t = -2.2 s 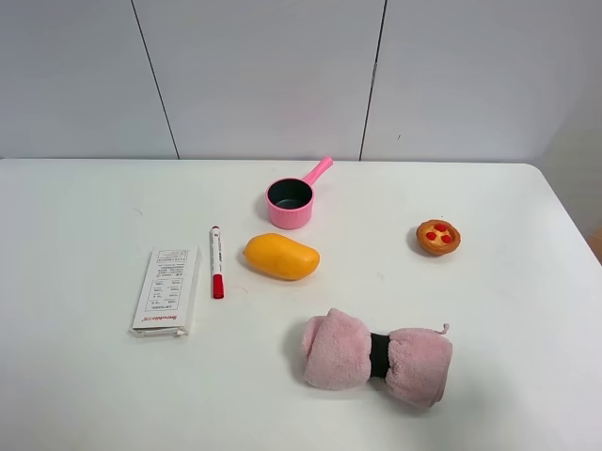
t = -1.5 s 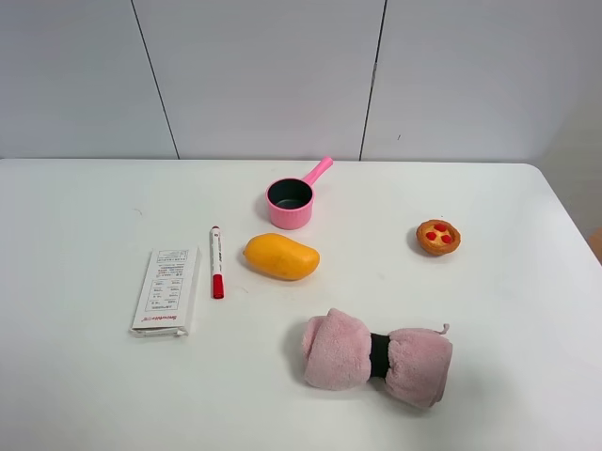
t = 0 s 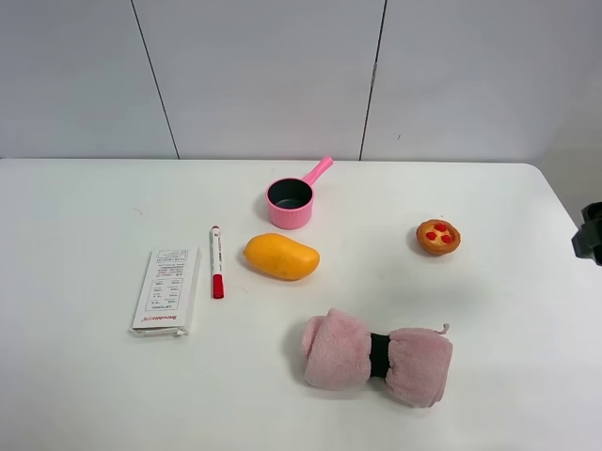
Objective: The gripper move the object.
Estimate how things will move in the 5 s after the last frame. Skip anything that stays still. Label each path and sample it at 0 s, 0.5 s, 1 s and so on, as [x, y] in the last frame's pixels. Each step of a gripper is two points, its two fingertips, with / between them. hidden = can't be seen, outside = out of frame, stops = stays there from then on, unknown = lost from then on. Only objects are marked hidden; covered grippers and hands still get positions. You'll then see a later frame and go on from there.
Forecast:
toy tart with red berries: [438, 237] [438, 237] [438, 237] [438, 237] [438, 237] [434, 238] [429, 240] [414, 214] [358, 163] [292, 161] [293, 189]
black robot gripper: [577, 256]/[599, 264] [515, 242]/[529, 246] [458, 243]/[468, 246] [432, 239]/[440, 242] [418, 223]/[425, 222] [401, 239]/[410, 236] [398, 237]/[407, 241] [389, 199]/[396, 215] [334, 146]/[339, 165] [264, 147]/[274, 165] [265, 178]/[276, 192]

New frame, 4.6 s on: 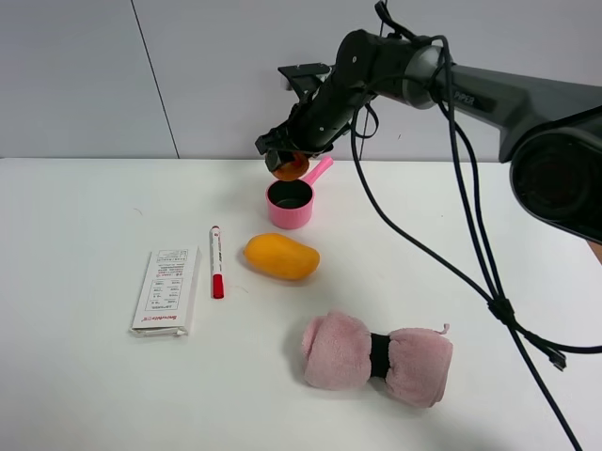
toy tart with red berries: [289, 165] [293, 192] [293, 193] [278, 184] [287, 193] [289, 203] stops
black robot gripper: [261, 152]/[271, 169] [265, 181]/[277, 195] [265, 182]/[275, 197] [249, 175]/[257, 190] [255, 180]/[261, 198] [254, 156]/[260, 178] outside outside outside outside outside

